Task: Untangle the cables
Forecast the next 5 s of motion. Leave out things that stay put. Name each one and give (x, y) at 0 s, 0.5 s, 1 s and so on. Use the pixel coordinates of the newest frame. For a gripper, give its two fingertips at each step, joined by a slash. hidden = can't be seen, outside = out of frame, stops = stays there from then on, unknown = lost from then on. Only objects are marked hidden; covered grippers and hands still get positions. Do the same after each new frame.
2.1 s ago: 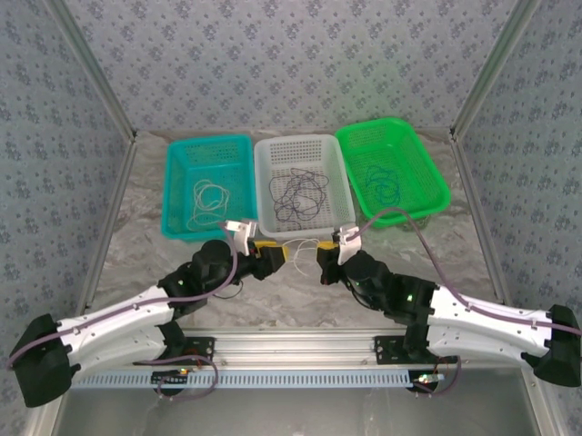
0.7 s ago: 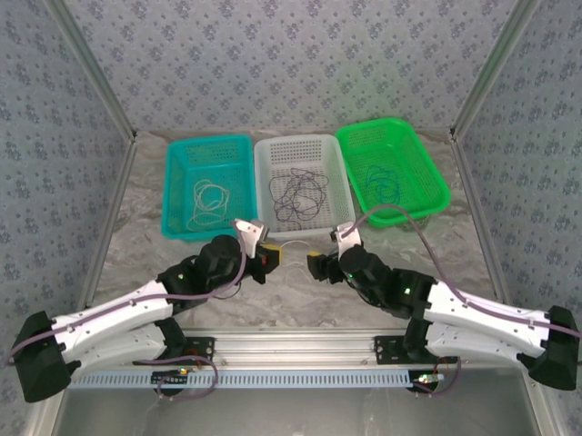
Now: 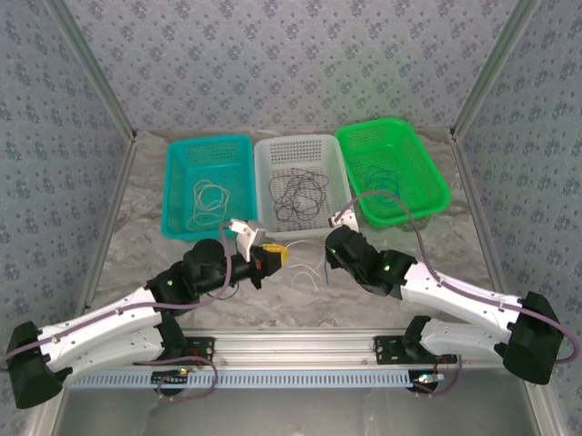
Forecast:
white cable: (306, 263) (292, 248) (290, 237) (295, 230) (300, 226) (300, 221) (290, 215) (272, 212) (251, 216) (235, 194) (220, 170)
robot's left gripper: (287, 251)/(287, 251) (276, 243)/(276, 243) (273, 229)/(273, 229) (278, 223)/(278, 223) (281, 218)/(281, 218) (284, 216)/(284, 216) (270, 211)/(270, 211) (256, 208)/(256, 208) (232, 204)/(232, 204) (218, 193)/(218, 193) (189, 148)/(189, 148)
robot's right gripper: (332, 240)/(338, 238) (333, 239)/(353, 234) (310, 264)/(333, 259) (303, 256)/(324, 253) (300, 250)/(322, 247) (302, 238)/(323, 237) (297, 255)/(308, 253) (306, 264)/(307, 263) (294, 277)/(295, 277) (275, 277)/(303, 258) (325, 254)/(356, 246)

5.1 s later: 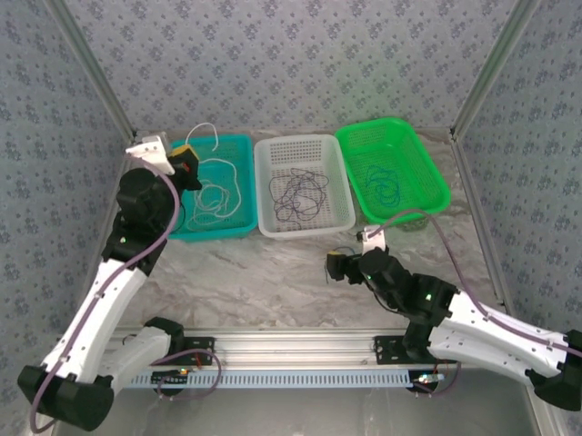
white cable: (216, 165) (213, 175) (215, 196) (219, 201) stops
blue cable: (344, 259) (344, 259) (344, 259) (344, 259) (343, 255) (341, 238) (327, 231) (311, 226) (295, 222) (284, 221) (273, 221)
robot's left gripper: (188, 147)/(188, 147) (186, 149)/(186, 149) (183, 172)/(204, 162) (188, 175)/(216, 167) (189, 176)/(219, 171) (189, 181)/(219, 176) (199, 194)/(227, 189) (247, 205)/(269, 204) (268, 206)/(276, 192) (277, 210)/(273, 190) (280, 207)/(273, 187)
robot's right gripper: (332, 253)/(362, 248) (343, 263)/(368, 264) (327, 275)/(348, 274) (318, 282)/(334, 281) (328, 285)/(329, 285) (333, 265)/(334, 265) (339, 241)/(340, 241) (309, 246)/(309, 246) (305, 259)/(306, 258) (300, 253)/(300, 252) (288, 255)/(288, 254)

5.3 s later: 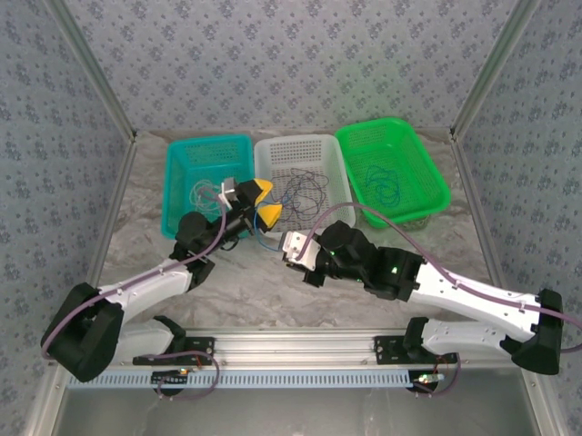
blue cable: (266, 221) (269, 223) (271, 225) (270, 224) (269, 223) (264, 226) (256, 232) (249, 238) (234, 250) (228, 253) (235, 253)
robot's left gripper: (280, 204)/(271, 185) (284, 203)/(274, 186) (279, 196)/(272, 185) (278, 201)/(270, 187) (281, 205)/(273, 189) (277, 201)/(272, 192) (269, 197)/(269, 196) (248, 198)/(248, 197) (227, 200)/(227, 200) (215, 202)/(215, 202) (231, 206)/(231, 206)
robot's right gripper: (285, 256)/(286, 255) (286, 257)/(286, 256) (288, 260)/(288, 259) (296, 253)/(297, 252) (294, 254)/(295, 253) (289, 262)/(289, 261) (284, 274)/(285, 273) (279, 282)/(279, 281) (241, 305)/(242, 303) (259, 264)/(275, 246) (255, 233)/(270, 230)

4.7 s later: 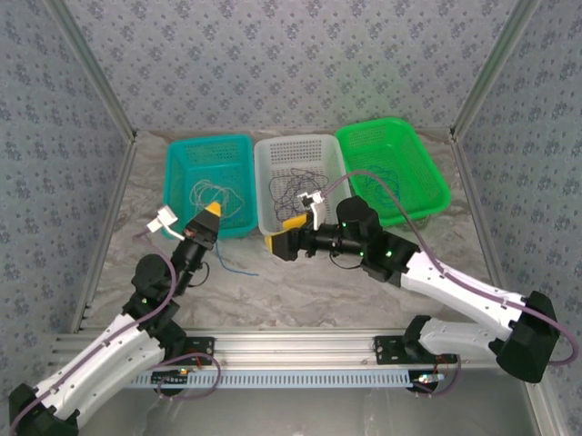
blue cable: (228, 252) (240, 254) (253, 253) (288, 242) (376, 211) (408, 196) (403, 188) (395, 188) (387, 188) stops
robot's left gripper: (218, 204)/(218, 204) (235, 207)/(235, 207) (240, 208)/(240, 208) (232, 218)/(246, 214) (228, 223)/(245, 219) (229, 230)/(247, 226) (224, 235)/(241, 230) (218, 238)/(237, 232) (179, 226)/(213, 223) (157, 221)/(189, 216) (165, 203)/(192, 202)
robot's right gripper: (266, 239)/(283, 226) (250, 226)/(264, 225) (249, 212)/(249, 212) (276, 202)/(277, 202) (387, 166)/(388, 166) (411, 155)/(412, 155) (408, 151)/(409, 152) (394, 151)/(422, 156) (390, 206)/(422, 207) (385, 199)/(417, 199) (388, 194)/(420, 195)

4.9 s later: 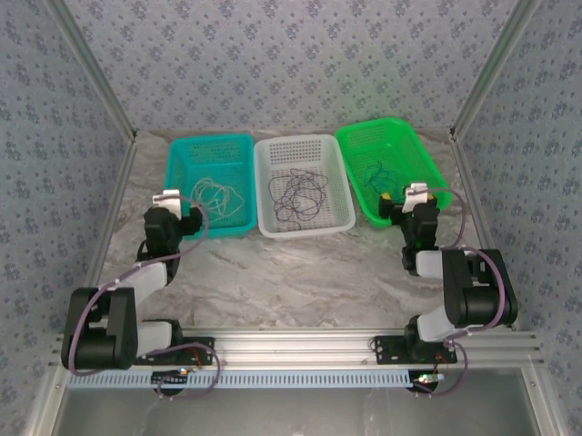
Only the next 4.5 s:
white cable: (220, 200) (218, 194) (216, 195) (214, 196) (214, 196) (213, 197) (206, 202) stops
teal plastic basket: (211, 185) (209, 179) (211, 181) (212, 183) (213, 184) (212, 185) (204, 190) (199, 193) stops
robot's left gripper: (166, 207)/(193, 205) (168, 198)/(195, 198) (167, 198)/(198, 198) (162, 196)/(194, 195) (177, 189)/(209, 189) (179, 190)/(209, 192) (162, 199)/(193, 198) (165, 191)/(197, 190) (174, 203)/(204, 204) (176, 201)/(205, 203)

